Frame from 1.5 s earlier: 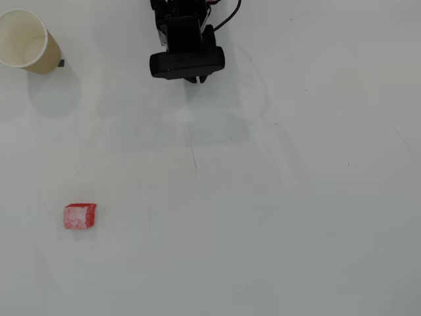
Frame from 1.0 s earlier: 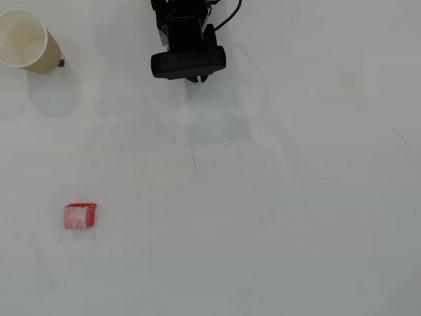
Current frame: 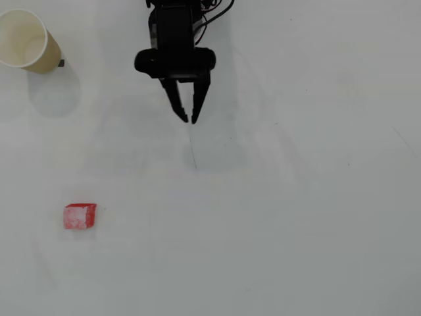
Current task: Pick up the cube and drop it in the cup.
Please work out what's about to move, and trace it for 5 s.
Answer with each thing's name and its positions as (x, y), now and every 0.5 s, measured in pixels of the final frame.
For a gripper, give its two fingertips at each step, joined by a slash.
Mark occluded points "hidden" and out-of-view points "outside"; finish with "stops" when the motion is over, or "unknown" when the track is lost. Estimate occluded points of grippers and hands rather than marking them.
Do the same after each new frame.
gripper: (190, 126)/(190, 126) (146, 131)/(146, 131) (126, 125)/(126, 125) (125, 129)/(112, 123) (120, 130)/(71, 110) (107, 149)/(54, 127) (98, 173)/(46, 153) (108, 194)/(57, 178) (112, 213)/(61, 199) (105, 226)/(55, 212) (90, 227)/(41, 210)

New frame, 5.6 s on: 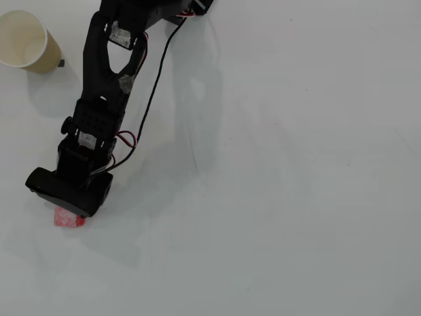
red cube: (70, 215) (68, 215) (67, 215) (67, 215) (68, 216) (69, 217) (69, 217) (70, 210) (76, 186) (63, 150) (51, 114)
gripper: (78, 222)/(31, 203) (71, 232)/(22, 212) (74, 231)/(26, 212) (72, 234)/(25, 214) (72, 236)/(41, 223) (72, 236)/(55, 229) (72, 236)/(55, 229) (72, 230)/(55, 223) (81, 210)/(61, 203) (85, 182)/(64, 174) (52, 137)/(32, 124)

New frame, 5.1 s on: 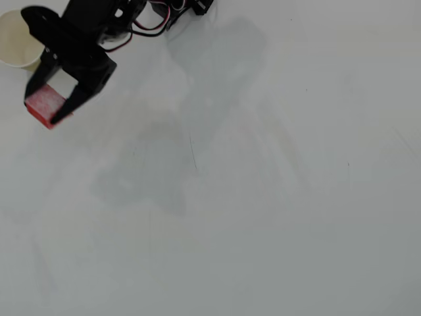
red cube: (48, 107) (15, 56) (6, 27) (13, 20) (16, 24) (15, 26) (17, 29) (22, 34) (28, 42) (32, 47) (32, 47)
gripper: (43, 127)/(24, 114) outside outside (12, 40)/(3, 22) outside (2, 43)/outside (6, 44)/outside (8, 48)/outside (4, 49)/outside outside outside

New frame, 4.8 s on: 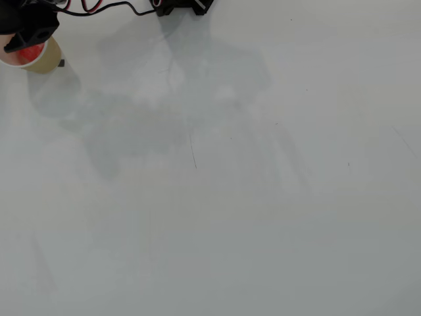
gripper: outside outside (7, 71)/(7, 71) (75, 120)/(75, 120) (161, 127)/(161, 127) (193, 110)/(193, 110) (198, 100)/(198, 100) (200, 91)/(200, 91) (201, 83)/(201, 83) stops

